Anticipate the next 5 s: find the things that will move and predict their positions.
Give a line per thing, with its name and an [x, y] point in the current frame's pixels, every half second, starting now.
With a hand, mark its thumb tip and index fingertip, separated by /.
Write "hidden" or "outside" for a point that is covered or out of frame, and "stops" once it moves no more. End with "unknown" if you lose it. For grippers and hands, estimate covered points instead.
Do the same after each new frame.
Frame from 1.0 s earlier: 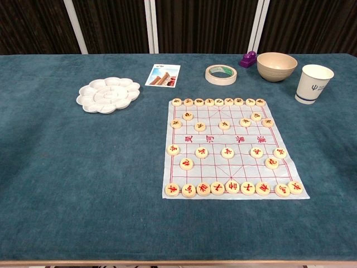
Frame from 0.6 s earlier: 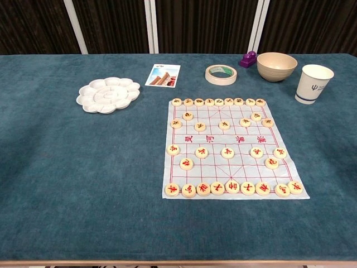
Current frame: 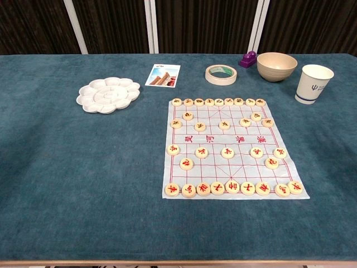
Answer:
silver robot hand with black fingers: outside [356, 124]/[330, 91] [314, 142]/[296, 119] [302, 151]/[287, 131] [291, 156]/[279, 137] [286, 156]/[276, 140] [286, 158]/[277, 142] [286, 159]/[278, 144] [285, 160]/[278, 146] [284, 161]/[278, 147] [281, 160]/[277, 148]

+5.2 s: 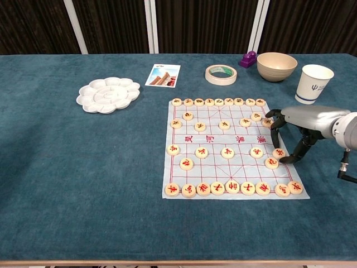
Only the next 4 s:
round wooden xiangqi piece with red soldier character: [279, 154] [278, 153] [278, 148] [278, 143] stops
silver robot hand with black fingers: [281, 160]/[277, 148] [280, 159]/[276, 146] [279, 154]/[276, 141] [279, 149]/[277, 137] [280, 147]/[278, 136] [279, 149]/[277, 137] [280, 149]/[277, 138] [281, 150]/[275, 137] [290, 134]/[277, 109]

